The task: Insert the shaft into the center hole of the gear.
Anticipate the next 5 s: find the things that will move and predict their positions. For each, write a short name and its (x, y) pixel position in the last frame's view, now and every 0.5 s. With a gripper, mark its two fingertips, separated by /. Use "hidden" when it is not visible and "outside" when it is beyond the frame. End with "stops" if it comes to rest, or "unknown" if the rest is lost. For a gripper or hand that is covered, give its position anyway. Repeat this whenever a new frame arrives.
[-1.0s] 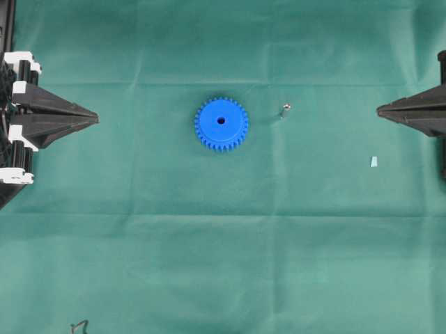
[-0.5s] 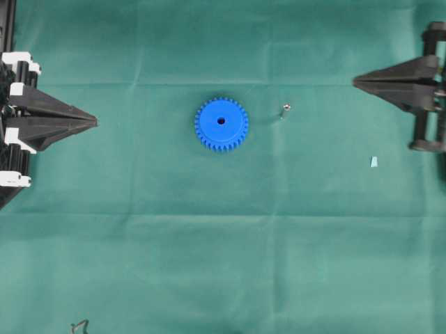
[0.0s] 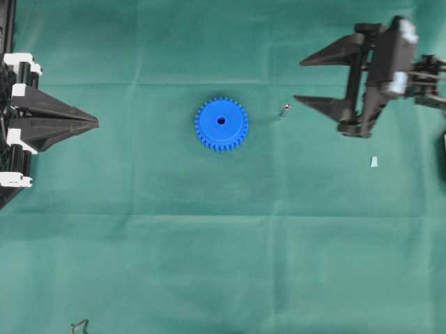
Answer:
small metal shaft: (286, 111) (286, 111) (286, 111) (286, 110) (286, 109) (285, 105) (273, 102) (248, 105) (222, 109) (222, 113) (220, 114)
right gripper: (300, 63)/(294, 97) (290, 74)/(283, 107) (289, 80)/(282, 111) (284, 94)/(282, 111) (282, 102)/(281, 110) (280, 98)/(279, 107) (267, 94)/(266, 104) (241, 98)/(241, 108) (215, 102)/(215, 112) (215, 106)/(215, 116) (213, 107)/(213, 118)

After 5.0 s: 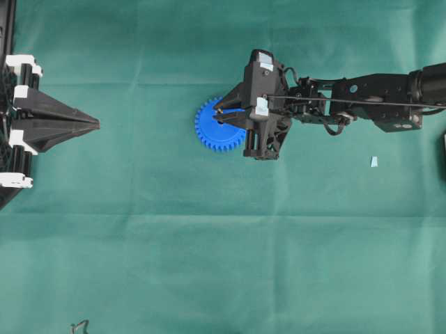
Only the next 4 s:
small metal shaft: (220, 114) (219, 109) (217, 117) (217, 114) (217, 111) (217, 110) (220, 110) (227, 108) (230, 113)
right gripper: (213, 107)/(213, 118) (213, 102)/(213, 113) (211, 111)/(210, 120) (211, 108)/(211, 117) (211, 104)/(210, 114) (211, 103)/(210, 113) (214, 102)/(213, 112) (221, 100)/(220, 111) (224, 105)/(223, 115)

